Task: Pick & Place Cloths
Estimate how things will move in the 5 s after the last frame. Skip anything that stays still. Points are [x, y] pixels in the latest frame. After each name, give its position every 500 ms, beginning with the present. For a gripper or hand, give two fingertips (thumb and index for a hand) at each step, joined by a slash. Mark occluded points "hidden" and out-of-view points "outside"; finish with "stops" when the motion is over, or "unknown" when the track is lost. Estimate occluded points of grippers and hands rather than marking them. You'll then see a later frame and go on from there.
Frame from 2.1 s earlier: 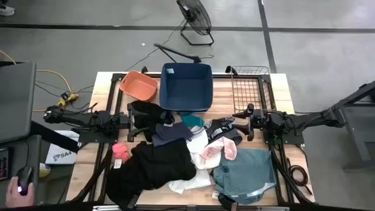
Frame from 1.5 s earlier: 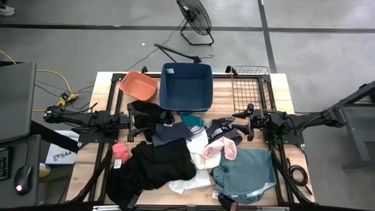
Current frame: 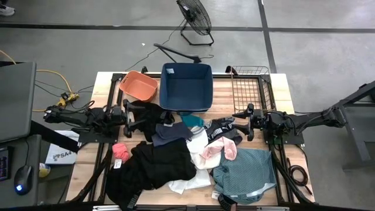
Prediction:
robot's left gripper: [146, 108]/[147, 120] [146, 103]/[151, 114] [154, 116]/[156, 128] [157, 143]/[153, 154] [164, 151]/[158, 162] [164, 153]/[160, 164] [162, 147]/[157, 158] [163, 148]/[157, 158] [163, 151]/[156, 160] [160, 154]/[160, 154] [162, 152]/[162, 152]

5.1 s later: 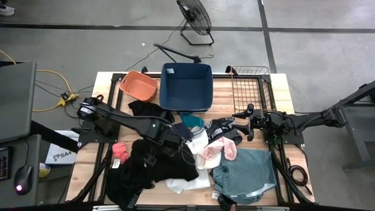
large black garment: [166, 161] [177, 130] [181, 115] [183, 105] [185, 94] stops
human hand on the left: outside outside outside outside outside outside [163, 205]/[144, 209] [169, 202]/[150, 206] [170, 199]/[152, 207] outside outside
robot's left gripper: [162, 151]/[162, 151] [168, 126]/[168, 126] [173, 90]/[173, 90] [176, 74]/[176, 74] [178, 76]/[178, 76] [183, 82]/[182, 83] [184, 81]/[184, 81] [188, 85]/[188, 85] [189, 85]/[189, 87] [185, 78]/[187, 87] [165, 85]/[166, 93]

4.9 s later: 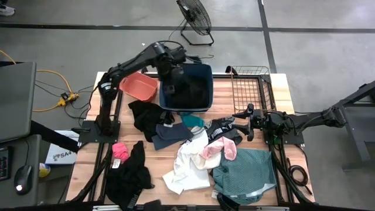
bright pink socks with tag: [120, 153] [120, 153] [120, 153] [120, 153] [120, 153] [120, 153] [120, 154] [129, 133] [139, 111] [148, 89] [145, 88]
robot's left gripper: [167, 84]/[169, 92] [147, 97]/[150, 105] [130, 128]/[133, 135] [124, 142]/[126, 149] [122, 144]/[121, 153] [120, 144]/[119, 153] [121, 149]/[121, 150] [136, 146]/[136, 146] [143, 111]/[144, 112] [134, 85]/[134, 85] [138, 82]/[139, 82]

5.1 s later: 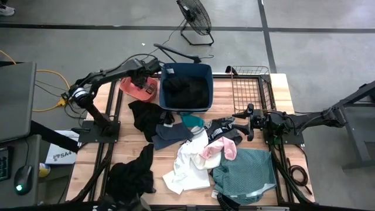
navy blue socks: [171, 134] [171, 134] [171, 134] [171, 134] [171, 134] [171, 134] [171, 134] [171, 135] [168, 137] [166, 139] [155, 127]
robot's left gripper: [138, 84]/[138, 84] [139, 84]/[142, 86] [138, 84]/[141, 87] [150, 95]/[152, 99] [163, 116]/[163, 120] [169, 128]/[169, 133] [171, 129]/[171, 137] [173, 131]/[172, 140] [171, 134]/[171, 141] [170, 139]/[170, 140] [158, 125]/[158, 125]

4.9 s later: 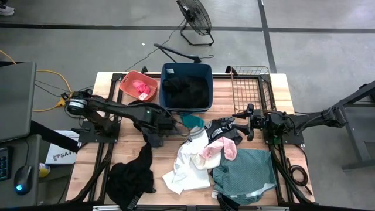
navy blue socks: [158, 131] [145, 112] [137, 96] [137, 87] stops
robot's left gripper: [161, 131]/[161, 131] [141, 104]/[141, 104] [134, 85]/[134, 85] [138, 77]/[138, 77] [144, 84]/[144, 84] [141, 82]/[141, 82] [142, 83]/[142, 83] [141, 84]/[143, 86] [135, 80]/[141, 89] [134, 80]/[141, 88] [147, 85]/[153, 94]

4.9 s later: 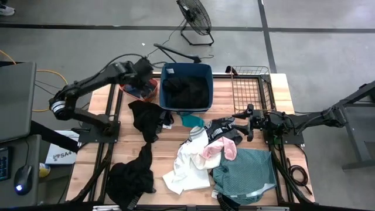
teal sock: [192, 120] [192, 120] [192, 120] [192, 120] [192, 120] [192, 120] [192, 120] [180, 116] [159, 103] [144, 89] [146, 84]
robot's left gripper: [143, 82]/[149, 91] [167, 98]/[171, 110] [187, 111]/[188, 123] [200, 120]/[197, 131] [200, 119]/[199, 127] [198, 122]/[198, 124] [199, 123]/[198, 123] [188, 117]/[188, 117] [157, 98]/[157, 98] [138, 83]/[138, 83] [145, 80]/[145, 80]

